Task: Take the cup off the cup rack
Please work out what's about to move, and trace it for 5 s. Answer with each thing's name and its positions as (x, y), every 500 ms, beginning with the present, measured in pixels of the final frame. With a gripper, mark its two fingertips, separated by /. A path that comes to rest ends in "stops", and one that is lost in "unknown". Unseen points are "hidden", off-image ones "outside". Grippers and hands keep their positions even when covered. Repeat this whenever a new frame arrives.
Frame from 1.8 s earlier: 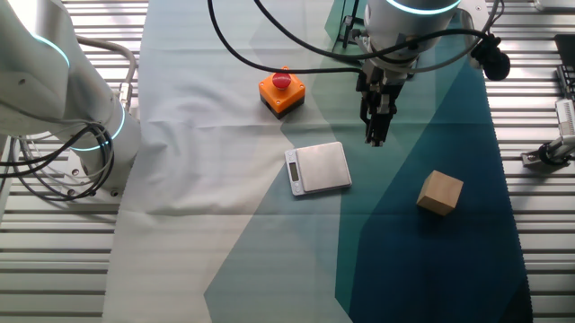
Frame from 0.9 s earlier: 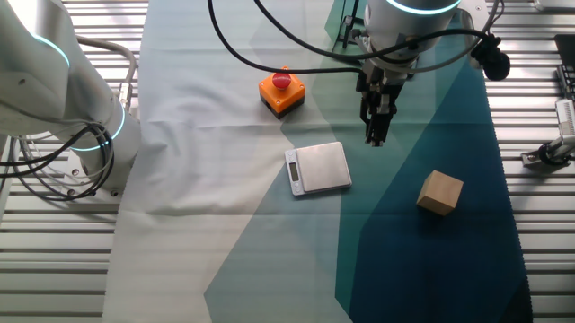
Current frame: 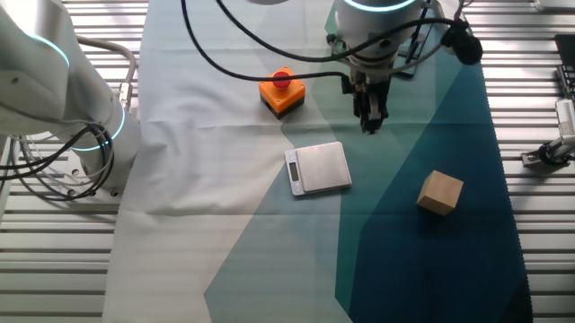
gripper: (363, 105)/(368, 130) (367, 115)/(368, 122) (367, 118)/(367, 118) (368, 121)/(368, 121) (374, 130)/(374, 130) (381, 121)/(381, 121) (380, 116)/(380, 116) (386, 107)/(386, 107) (394, 98)/(394, 98) (391, 95)/(391, 95) (386, 89)/(386, 89)

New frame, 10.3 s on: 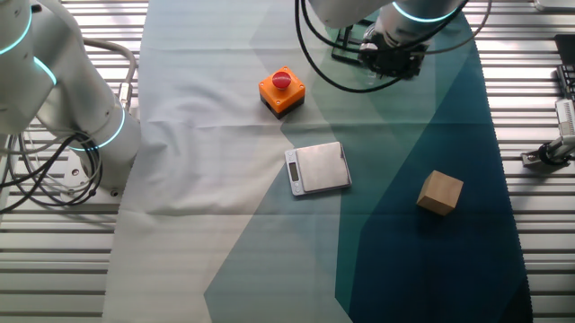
gripper: (380, 78)/(380, 78) (380, 77)/(380, 77) (379, 76)/(379, 76) (371, 77)/(379, 79) (366, 76)/(375, 79) (365, 73)/(374, 75) stops

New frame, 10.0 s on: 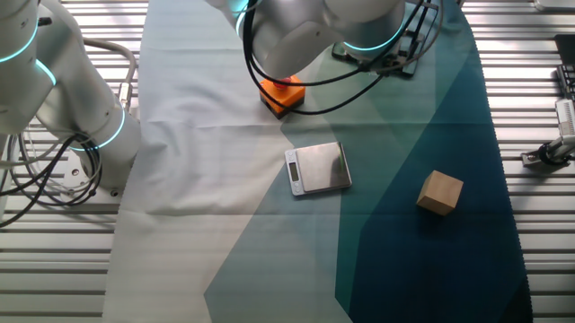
clear plastic cup: hidden hidden (383, 48) (385, 45) (386, 42) (385, 41) (385, 39) (380, 48) (370, 63) (365, 80) (363, 97)
gripper: (372, 71)/(379, 72) (374, 67)/(381, 68) (376, 61)/(383, 62) (380, 55)/(387, 56) (380, 52)/(387, 54) (377, 49)/(385, 52) (376, 44)/(384, 47) (373, 53)/(381, 56) (361, 72)/(369, 74) (361, 93)/(369, 95) (358, 102)/(366, 104)

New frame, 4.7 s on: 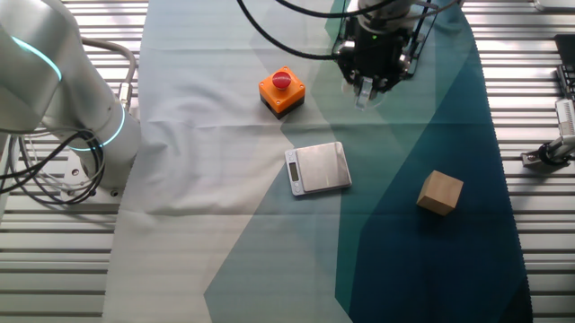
clear plastic cup: (365, 88) (362, 102) (359, 118) (358, 130) (358, 135) (358, 138) (363, 136) (374, 134) (377, 133) stops
gripper: (361, 94)/(369, 96) (358, 105)/(365, 107) (354, 126)/(362, 128) (354, 134)/(361, 135) (353, 137)/(361, 139) (353, 139)/(361, 139) (362, 136)/(370, 137) (373, 133)/(381, 133) (377, 131)/(386, 130) stops

